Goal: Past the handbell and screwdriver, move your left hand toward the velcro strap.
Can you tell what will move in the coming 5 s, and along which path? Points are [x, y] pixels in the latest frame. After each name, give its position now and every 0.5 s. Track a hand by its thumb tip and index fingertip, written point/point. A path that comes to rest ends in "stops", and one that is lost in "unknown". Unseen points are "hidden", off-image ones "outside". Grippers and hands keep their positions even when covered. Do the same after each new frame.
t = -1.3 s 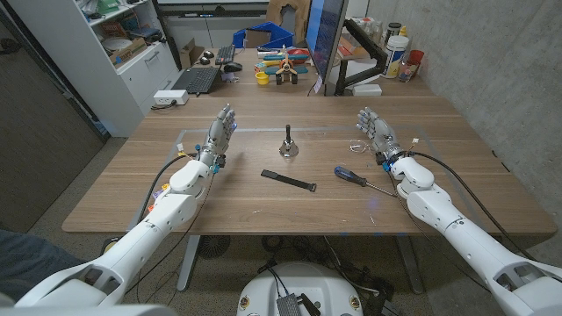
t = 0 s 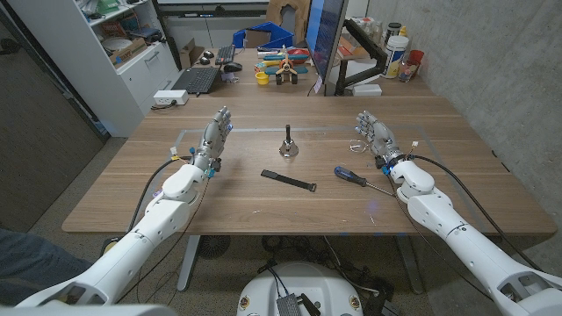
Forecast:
left robot hand: [228, 112]/[226, 107] [227, 114]/[225, 109] [225, 115]/[223, 110] [222, 116]/[221, 111] [219, 118]/[219, 114] [218, 122]/[217, 120] [217, 126]/[215, 124] [216, 128]/[212, 127] [214, 132]/[208, 129] [214, 135]/[206, 133] [213, 139]/[205, 137]

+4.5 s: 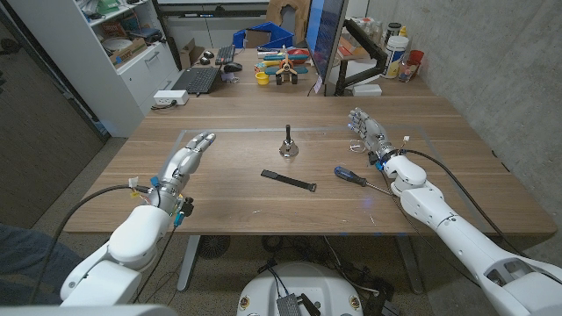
left robot hand: [214, 135]/[206, 133] [213, 139]/[205, 137] [212, 146]/[200, 144] [210, 153]/[194, 150] [205, 155]/[186, 152] [198, 156]/[177, 151] [191, 161]/[168, 155] [185, 164]/[162, 158] [180, 163]/[156, 157] [176, 163]/[153, 158] [173, 165]/[151, 159]

